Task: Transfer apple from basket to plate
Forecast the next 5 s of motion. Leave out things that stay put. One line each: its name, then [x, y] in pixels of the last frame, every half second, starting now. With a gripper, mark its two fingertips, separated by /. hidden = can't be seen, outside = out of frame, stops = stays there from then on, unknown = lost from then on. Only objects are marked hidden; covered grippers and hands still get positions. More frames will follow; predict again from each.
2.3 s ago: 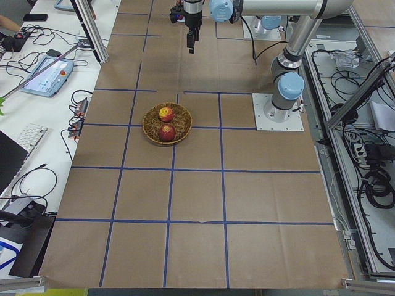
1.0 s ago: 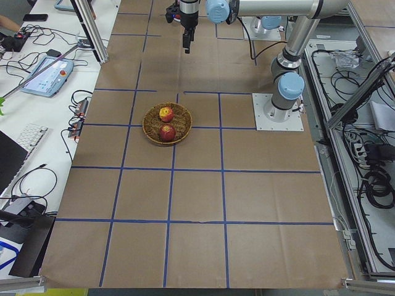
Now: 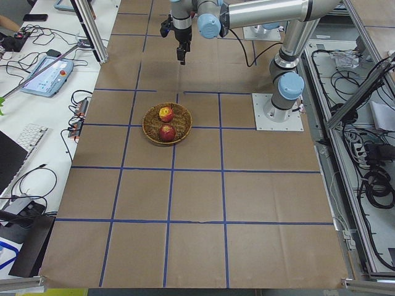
red-yellow apple: [166, 114] [166, 114] [166, 114] [166, 114] [166, 114] [167, 109] [169, 94] [173, 80] [176, 67] [180, 56] [180, 56]
robot's left gripper: [183, 65]/[188, 53] [173, 94]/[179, 81] [167, 112]/[173, 99] [164, 117]/[170, 104] [164, 120]/[170, 107] [165, 118]/[169, 109] [168, 96]/[170, 88] [180, 67]/[180, 60] [182, 61]/[182, 54] stops

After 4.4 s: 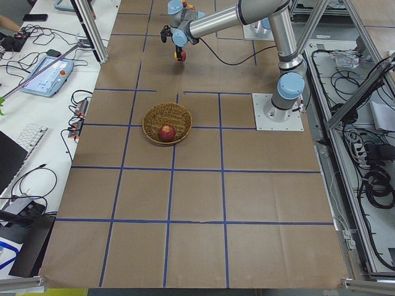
robot's left gripper: [180, 60]/[181, 53] [180, 61]/[180, 54] [179, 61]/[180, 53] [178, 58]/[178, 47] [176, 41]/[178, 30] [182, 41]/[185, 28] [188, 38]/[191, 25] stops
robot's right gripper: outside outside outside outside outside outside [177, 6]/outside [173, 32]/[176, 23] [174, 50]/[177, 41] [176, 57]/[178, 48] [179, 62]/[180, 53]

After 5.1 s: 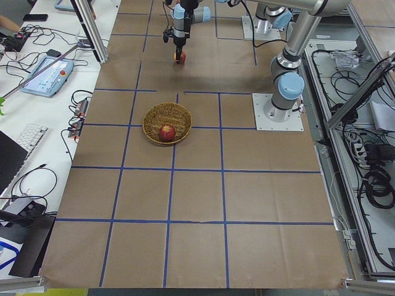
red-yellow apple: [180, 57] [176, 44] [172, 31] [172, 20] [176, 12] [180, 4] stops
robot's right gripper: [179, 62]/[181, 53] [178, 60]/[179, 54] [172, 44]/[173, 38] [171, 11]/[171, 6] [180, 0]/outside [185, 2]/outside [184, 4]/outside [183, 6]/[182, 0] [183, 0]/outside outside outside

